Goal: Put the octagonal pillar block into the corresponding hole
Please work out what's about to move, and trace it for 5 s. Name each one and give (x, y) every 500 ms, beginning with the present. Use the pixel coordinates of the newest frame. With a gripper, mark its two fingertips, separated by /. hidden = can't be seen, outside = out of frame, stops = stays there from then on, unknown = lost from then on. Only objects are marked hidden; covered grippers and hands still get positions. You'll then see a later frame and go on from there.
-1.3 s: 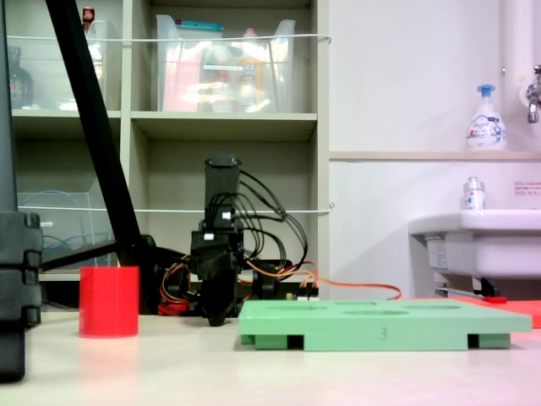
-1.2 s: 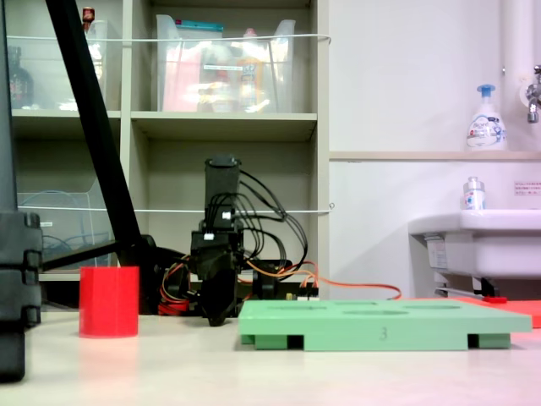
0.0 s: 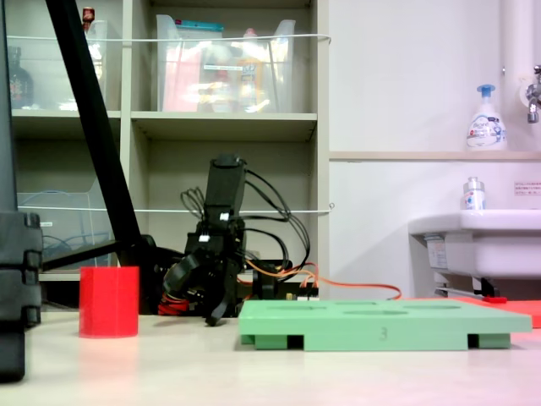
black robot gripper: (167, 295)/(211, 323) (158, 283)/(215, 307) (148, 270)/(219, 292) (135, 261)/(217, 280) (111, 265)/(192, 287) (86, 268)/(167, 293) (67, 272)/(146, 299) (66, 276)/(144, 304) (66, 280)/(142, 308) stops

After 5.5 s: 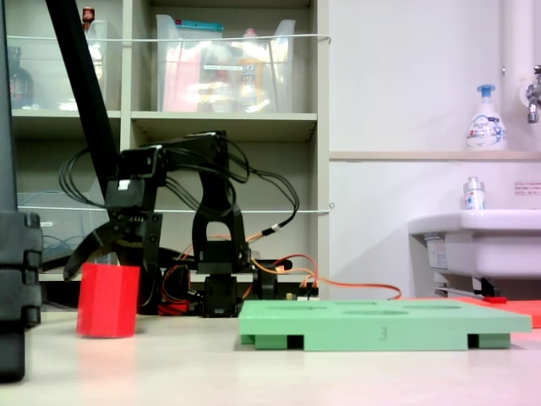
red octagonal pillar block: (108, 300) (110, 298) (112, 295) (110, 293) (107, 282) (103, 242) (145, 229) (203, 212) (258, 211) (285, 210) (304, 208)
black robot gripper: (68, 278)/(142, 303) (73, 276)/(144, 298) (79, 274)/(146, 293) (79, 273)/(146, 291) (83, 257)/(146, 274) (82, 213)/(146, 237) (124, 195)/(189, 221) (177, 185)/(244, 201) (229, 188)/(295, 198) (253, 189)/(321, 197) (270, 189)/(341, 195)

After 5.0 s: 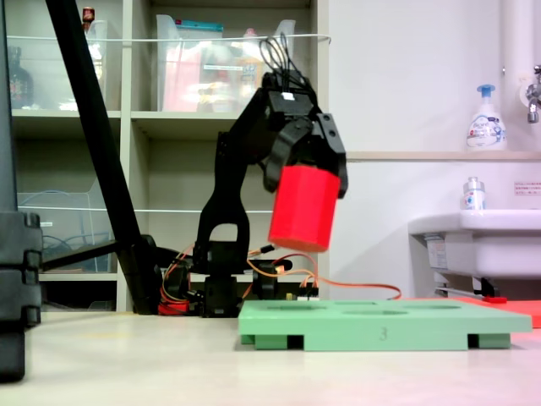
red octagonal pillar block: (304, 208) (330, 211) (355, 215) (363, 226) (368, 238) (366, 250) (365, 265) (364, 272) (364, 274) (366, 274) (374, 275)
black robot gripper: (270, 189)/(341, 195) (295, 192)/(365, 196) (320, 196)/(389, 198) (326, 211)/(397, 206) (330, 224)/(402, 216) (328, 234)/(401, 228) (328, 247)/(401, 242) (327, 252)/(401, 249) (328, 252)/(402, 250) (331, 252)/(404, 251) (338, 251)/(412, 249)

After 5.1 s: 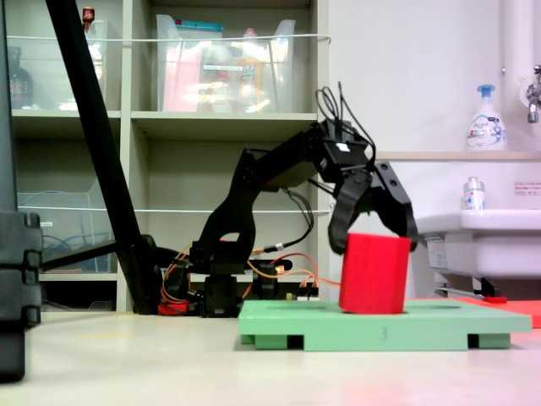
red octagonal pillar block: (375, 275) (380, 285) (380, 288) (378, 298) (379, 298) (382, 298) (381, 301) (379, 305) stops
black robot gripper: (339, 251)/(413, 249) (346, 263)/(419, 261) (345, 268)/(419, 265) (340, 282)/(415, 271) (341, 282)/(416, 271) (332, 294)/(426, 293) (336, 275)/(436, 276) (340, 255)/(445, 258) (323, 155)/(405, 160) (259, 95)/(276, 100) (195, 212)/(223, 226)

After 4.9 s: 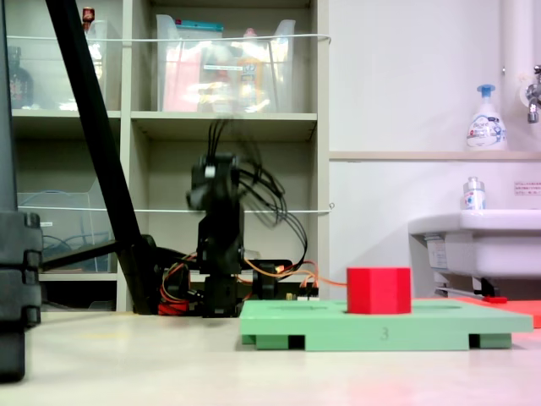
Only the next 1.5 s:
black robot gripper: (194, 203)/(223, 218) (203, 249)/(223, 259) (212, 295)/(223, 299) (218, 323)/(223, 323)

